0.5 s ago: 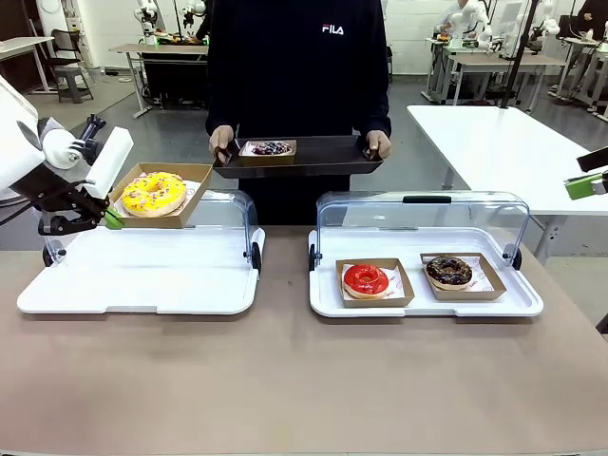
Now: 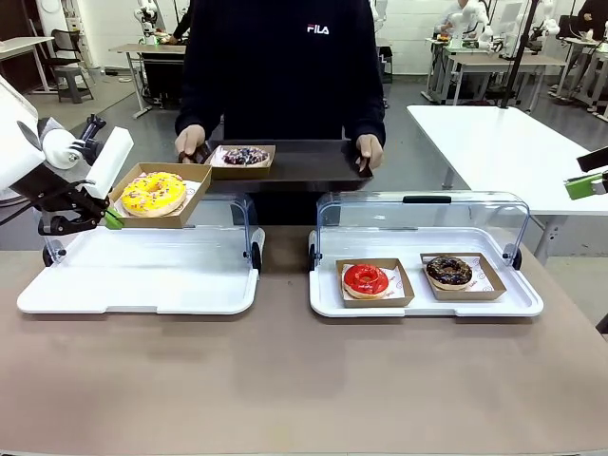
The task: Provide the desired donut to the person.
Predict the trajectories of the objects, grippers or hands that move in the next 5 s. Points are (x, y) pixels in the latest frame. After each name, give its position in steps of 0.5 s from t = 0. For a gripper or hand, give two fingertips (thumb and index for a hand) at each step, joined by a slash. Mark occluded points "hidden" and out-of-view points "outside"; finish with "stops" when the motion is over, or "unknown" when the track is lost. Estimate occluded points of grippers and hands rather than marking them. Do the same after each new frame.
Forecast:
yellow sprinkled donut in cardboard box: (159, 195) (159, 195) (159, 195) (160, 193) (198, 166) (271, 137) (301, 156) (304, 168) (303, 174) (302, 174) (303, 165)
chocolate donut with white and pink sprinkles in cardboard box: (241, 162) (238, 167) (235, 173) (235, 174) (233, 173) (229, 173) (227, 173) (226, 174) (226, 174) (226, 174) (231, 165)
black serving tray with handles: (275, 166) (272, 171) (269, 176) (268, 177) (266, 176) (263, 176) (261, 176) (260, 177) (260, 177) (260, 177) (265, 168)
human hand on the left: (189, 153)/(187, 163) (185, 157)/(182, 168) (180, 162)/(177, 173) (180, 161)/(176, 174) (180, 161)/(177, 176) (178, 162)/(178, 181) (176, 163)/(176, 182) (176, 163)/(176, 182) (177, 162)/(177, 182) (177, 162)/(177, 182) (185, 155)/(186, 174)
human hand on the right: (366, 156)/(361, 170) (365, 161)/(360, 175) (364, 166)/(358, 180) (363, 167)/(358, 181) (363, 167)/(357, 181) (362, 166)/(356, 180) (361, 167)/(355, 181) (361, 167)/(355, 181) (361, 167)/(355, 182) (361, 167)/(355, 182) (357, 158)/(352, 172)
robot's left gripper: (126, 217)/(127, 216) (126, 217)/(127, 216) (126, 217)/(127, 216) (126, 217)/(127, 216) (166, 175)/(166, 175) (264, 135)/(264, 135) (293, 164)/(294, 163) (295, 174)/(295, 168) (293, 176)/(296, 150) (293, 174)/(295, 149) (295, 179)/(298, 150)

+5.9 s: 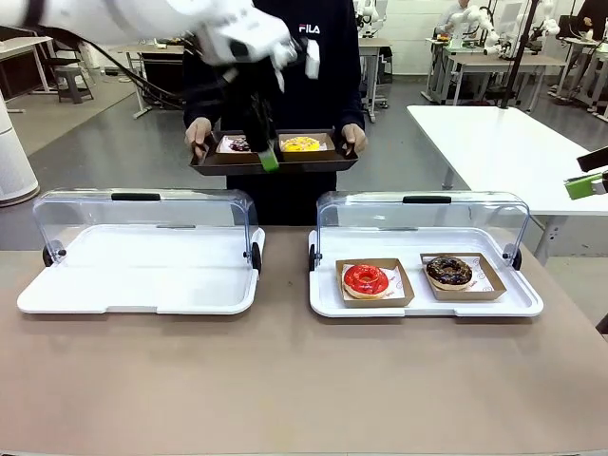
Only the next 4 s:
yellow sprinkled donut in cardboard box: (305, 148) (371, 134) (438, 121) (476, 138) (502, 158) stops
chocolate donut with white and pink sprinkles in cardboard box: (240, 149) (340, 141) (440, 134) (487, 153) (516, 175) stops
black serving tray with handles: (275, 153) (357, 143) (439, 132) (479, 151) (504, 171) stops
human hand on the left: (199, 142)/(201, 158) (317, 146)/(316, 159) (435, 150)/(430, 159) (494, 170)/(488, 178) (529, 187)/(524, 197) (531, 184)/(527, 196) outside (366, 213)/(361, 225) (367, 218)/(361, 229)
human hand on the right: (351, 142)/(347, 153) (392, 123)/(387, 132) (433, 105)/(428, 111) outside outside (483, 129)/(477, 134) outside outside outside
robot's left gripper: (287, 161)/(288, 133) (183, 166)/(177, 135) (98, 199)/(85, 161) (72, 187)/(61, 149) (64, 186)/(57, 149) stops

